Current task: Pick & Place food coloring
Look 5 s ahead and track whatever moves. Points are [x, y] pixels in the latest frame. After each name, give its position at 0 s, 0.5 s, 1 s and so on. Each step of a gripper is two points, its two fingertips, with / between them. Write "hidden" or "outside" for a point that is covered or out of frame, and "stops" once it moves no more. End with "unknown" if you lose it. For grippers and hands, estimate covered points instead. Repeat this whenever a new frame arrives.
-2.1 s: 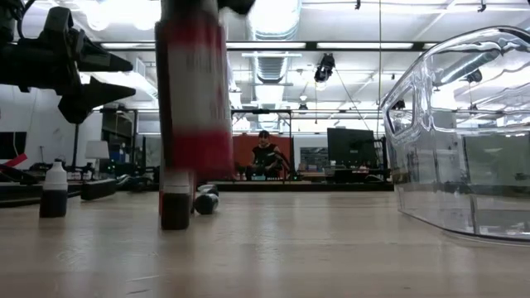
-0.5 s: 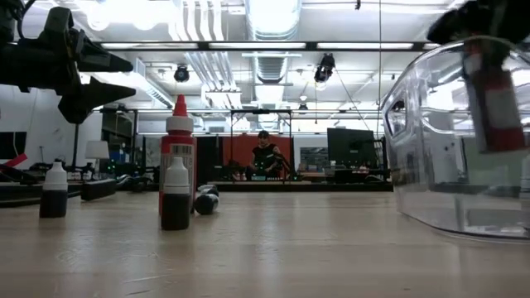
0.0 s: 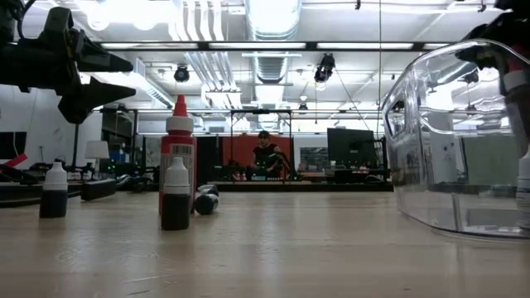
large red food coloring bottle: [522, 114] [528, 132] hidden hidden hidden hidden hidden hidden hidden hidden hidden
right gripper: [505, 70]/[522, 80] [522, 103]/[528, 108] [528, 102]/[528, 102] [505, 86]/[512, 75] [420, 25]/[420, 16] [353, 23]/[349, 0] [287, 44]/[279, 12] [237, 73]/[222, 44] [204, 103]/[185, 79] [190, 120]/[169, 98] [190, 134]/[163, 119]

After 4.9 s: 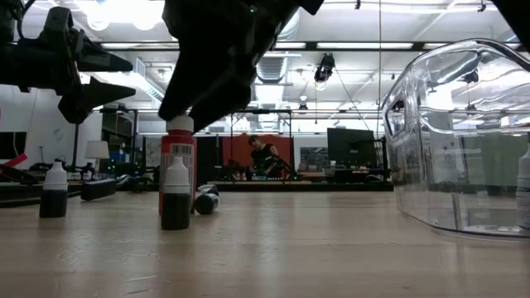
large orange-red food coloring bottle: [178, 161] [178, 161] [185, 143] [201, 98] [217, 53] [288, 28] [405, 20] hidden hidden hidden hidden
right gripper: [190, 133]/[162, 118] [190, 135]/[164, 127] [197, 118]/[174, 114] [213, 74]/[193, 68] [230, 31]/[213, 22] outside outside outside outside outside outside

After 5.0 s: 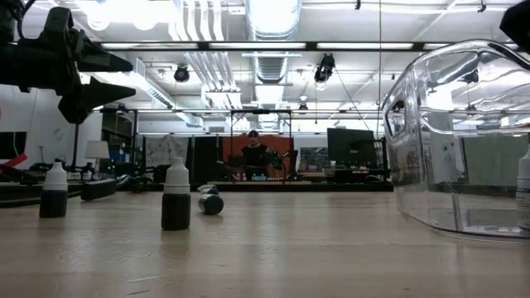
left gripper: [135, 91]/[132, 67] [135, 91]/[132, 67] [135, 91]/[132, 67] [135, 91]/[132, 67] [135, 91]/[132, 67] [134, 82]/[131, 57] [133, 74]/[129, 46] [130, 54]/[130, 28] [126, 20]/[133, 3] [181, 43]/[197, 27] [199, 79]/[216, 61]
right gripper: outside outside outside outside outside outside outside [321, 23]/[318, 0] [317, 19]/[316, 0] [313, 10]/[311, 0] outside

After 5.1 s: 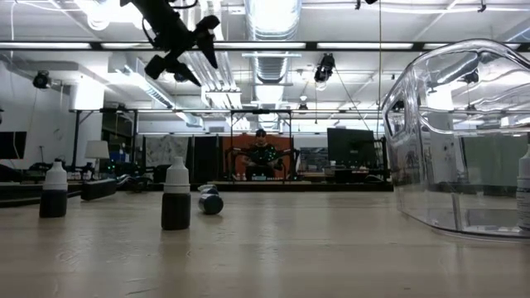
left gripper: [200, 86]/[217, 68] [219, 109]/[234, 95] [221, 133]/[237, 124] [206, 158]/[224, 154] [204, 177]/[218, 173] [205, 183]/[216, 179] [207, 189]/[215, 186] [205, 191]/[214, 187] [202, 191]/[212, 187] stops

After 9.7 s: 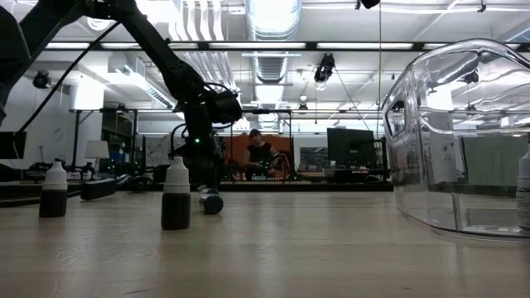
small dark bottle with white cap: [207, 190] [210, 190] [232, 182] [262, 149] [286, 123] hidden hidden hidden hidden hidden hidden
left gripper: [210, 191]/[217, 188] [214, 191]/[219, 188] [233, 186]/[238, 183] [263, 155]/[268, 151] [287, 130]/[292, 125] outside outside outside outside outside outside

